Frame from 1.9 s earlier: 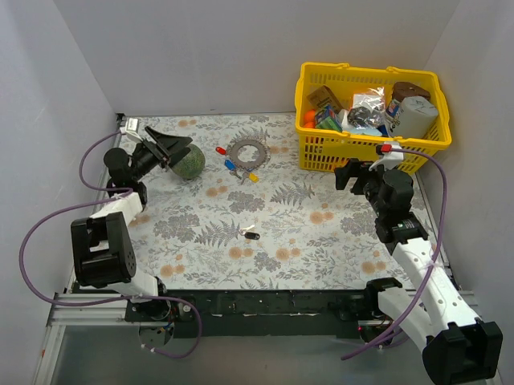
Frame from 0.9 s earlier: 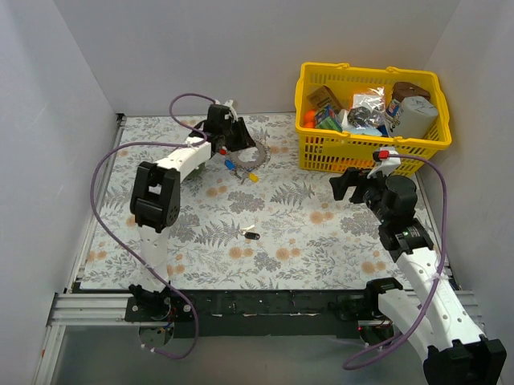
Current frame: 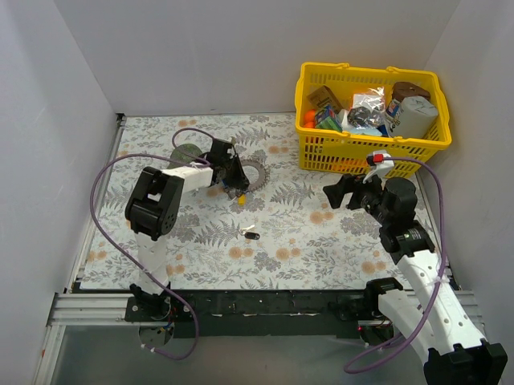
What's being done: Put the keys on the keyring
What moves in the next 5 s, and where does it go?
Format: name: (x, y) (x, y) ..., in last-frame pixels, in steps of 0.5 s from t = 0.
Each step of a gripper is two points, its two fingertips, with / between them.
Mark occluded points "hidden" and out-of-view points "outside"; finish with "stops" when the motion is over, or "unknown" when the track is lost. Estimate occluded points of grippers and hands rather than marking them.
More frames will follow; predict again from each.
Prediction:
metal disc keyring with tagged keys: (247, 176) (249, 201) (248, 201) (248, 201) (248, 201) (249, 202) (254, 205) stops
robot's left gripper: (247, 183)/(248, 183) (242, 205)/(246, 204) (221, 178)/(246, 170) (203, 186)/(227, 174) (204, 185)/(226, 172) (192, 185)/(213, 170) (197, 185)/(219, 172) (199, 163)/(221, 151) (202, 169)/(224, 159) (203, 171)/(225, 161) (203, 173)/(225, 163)
robot's right gripper: (324, 187)/(347, 182) (319, 190)/(341, 184) (293, 204)/(313, 194) (266, 201)/(277, 195) (254, 198)/(254, 198) (259, 205)/(259, 205) (266, 203)/(266, 203) (258, 194)/(270, 187) (249, 217)/(257, 213) (250, 223)/(253, 221) (255, 219)/(255, 219)

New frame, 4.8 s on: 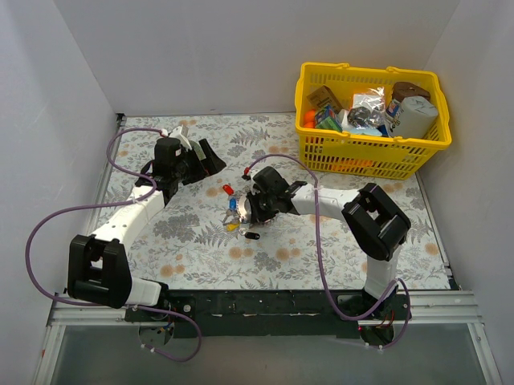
robot's left gripper: (203, 173)/(225, 163) (205, 173)/(226, 165) (207, 174)/(228, 167) (213, 179)/(233, 173) (217, 175)/(235, 172) (220, 184)/(237, 178) (222, 187)/(238, 180) stops
robot's right gripper: (253, 221)/(253, 221) (261, 219)/(261, 219) (259, 211)/(271, 201) (268, 213)/(278, 206) (265, 209)/(272, 203) (273, 209)/(282, 203) (273, 215)/(281, 209) (273, 213)/(274, 211) (272, 209)/(272, 209) (275, 208)/(279, 206) (275, 205)/(283, 201)

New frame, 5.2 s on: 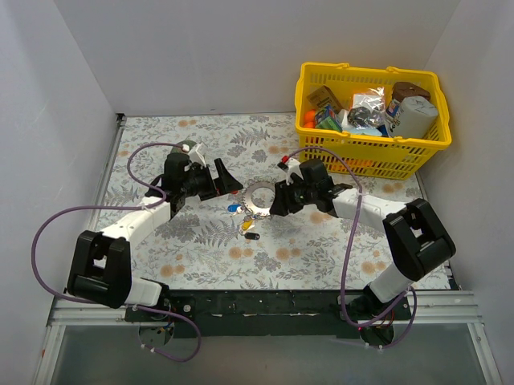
robot's left gripper: (224, 192)/(243, 186) (220, 200)/(243, 193) (226, 187)/(251, 182) (233, 185)/(257, 184) (237, 191)/(252, 190) (236, 208)/(251, 207) (242, 213)/(256, 212) stops
robot's right gripper: (270, 211)/(278, 207) (268, 203)/(276, 200) (289, 199)/(299, 199) (286, 211)/(294, 213) (271, 207)/(278, 209) (266, 198)/(274, 199) (259, 200)/(266, 198) (263, 211)/(270, 207) (266, 210)/(272, 206) (260, 213)/(266, 209) (265, 216)/(271, 213)

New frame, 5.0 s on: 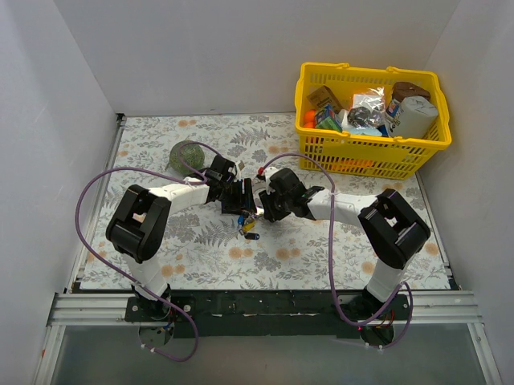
metal disc keyring with tagged keys: (263, 200) (263, 200) (263, 201) (264, 200) (266, 206) (276, 216) (277, 218) (273, 215) (273, 213) (276, 216) (277, 221)
robot's left gripper: (241, 213)/(255, 211) (241, 213)/(255, 211) (241, 213)/(255, 211) (237, 211)/(251, 210) (239, 185)/(256, 187) (249, 178)/(261, 189) (257, 188)/(259, 204) (272, 200)/(272, 205) (277, 202)/(277, 205) stops
robot's right gripper: (265, 217)/(271, 213) (268, 218)/(274, 215) (271, 219)/(271, 219) (271, 213)/(271, 213) (269, 211)/(269, 211) (272, 200)/(272, 200) (276, 204)/(276, 204) stops

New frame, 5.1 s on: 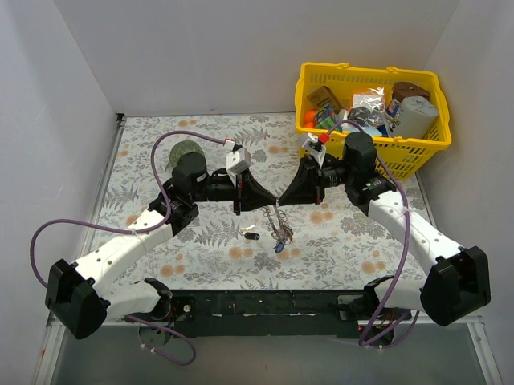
metal disc keyring with tagged keys: (278, 222) (273, 220) (269, 216) (269, 213) (271, 213) (272, 213) (272, 217) stops
robot's left gripper: (277, 199)/(277, 201) (274, 192)/(278, 199) (257, 176)/(261, 187) (253, 186)/(254, 195) (261, 191)/(260, 198) (268, 197)/(267, 204) (271, 195)/(270, 202) (276, 196)/(275, 201) (272, 188)/(273, 198) (270, 191)/(272, 199) (270, 194)/(271, 199)

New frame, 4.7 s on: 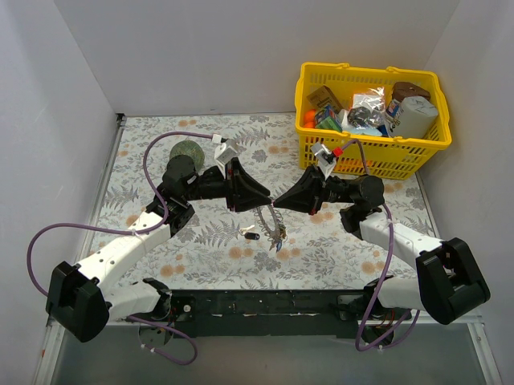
metal disc keyring with tagged keys: (272, 221) (272, 221) (271, 221) (272, 221) (269, 214) (264, 212) (260, 213) (263, 214) (267, 221) (271, 222) (271, 224)
robot's left gripper: (270, 192)/(272, 199) (270, 197)/(271, 200) (271, 199)/(271, 201) (271, 201)/(271, 202) (267, 199)/(267, 200) (262, 196)/(263, 198) (256, 196)/(256, 198) (259, 199)/(260, 200) (265, 203)/(266, 204) (269, 203)/(270, 204) (270, 205)/(271, 207)
robot's right gripper: (274, 202)/(274, 202) (274, 202)/(274, 202) (274, 202)/(274, 202) (273, 203)/(273, 203) (281, 208)/(277, 189) (282, 208)/(280, 188) (281, 208)/(279, 189) (278, 207)/(277, 194) (277, 215)/(277, 210) (282, 218)/(283, 213) (279, 215)/(279, 210)

